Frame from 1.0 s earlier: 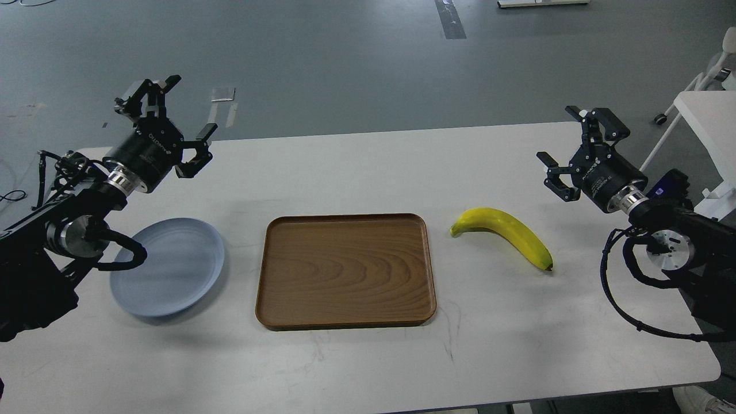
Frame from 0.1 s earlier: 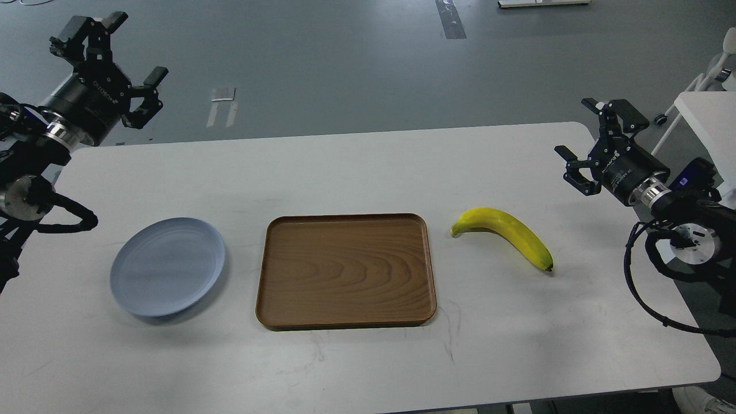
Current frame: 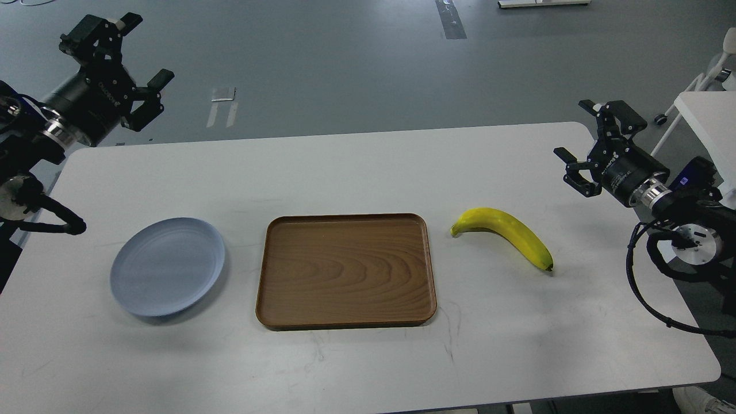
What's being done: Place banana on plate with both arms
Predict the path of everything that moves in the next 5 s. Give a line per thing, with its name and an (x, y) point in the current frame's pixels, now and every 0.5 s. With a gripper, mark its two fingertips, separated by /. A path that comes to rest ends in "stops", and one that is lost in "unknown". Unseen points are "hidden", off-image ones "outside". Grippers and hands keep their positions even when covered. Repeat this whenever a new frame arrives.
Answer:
light blue plate: (168, 267) (168, 267) (168, 267) (168, 267) (168, 267) (220, 262) (301, 255) (364, 256) (364, 265) stops
robot's left gripper: (134, 10)/(166, 63) (204, 171)/(173, 170) (145, 246)/(106, 237) (144, 259)/(112, 257) (130, 258)/(130, 258) (132, 253)/(132, 253) (249, 186)/(249, 186) (337, 215)/(337, 215) (348, 236)/(318, 216) (317, 112)/(299, 141) (153, 93)/(191, 134)
robot's right gripper: (585, 99)/(560, 143) (585, 96)/(560, 140) (579, 96)/(554, 141) (586, 93)/(559, 137) (587, 93)/(560, 138) (587, 93)/(560, 137) (603, 88)/(575, 132) (634, 86)/(604, 131) (635, 86)/(605, 132) (630, 87)/(601, 133) (572, 103)/(571, 144)

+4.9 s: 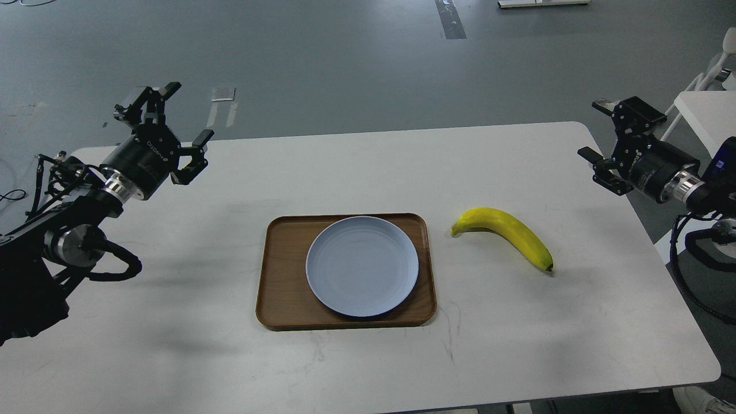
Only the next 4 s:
yellow banana: (506, 233) (506, 233) (506, 233) (506, 233) (458, 234) (383, 231) (377, 234) (375, 244) (372, 249)
robot's left gripper: (163, 86)/(200, 128) (148, 95)/(186, 135) (131, 90)/(170, 132) (130, 91)/(169, 132) (123, 85)/(164, 127) (113, 80)/(155, 122) (104, 76)/(147, 118) (98, 74)/(141, 117) (88, 68)/(133, 113)
robot's right gripper: (590, 100)/(579, 143) (510, 176)/(545, 175) (500, 222)/(533, 200) (499, 236)/(512, 227) (504, 207)/(506, 206) (383, 209)/(385, 207) (380, 235)/(387, 229) (372, 244)/(394, 230) (341, 214)/(375, 202)

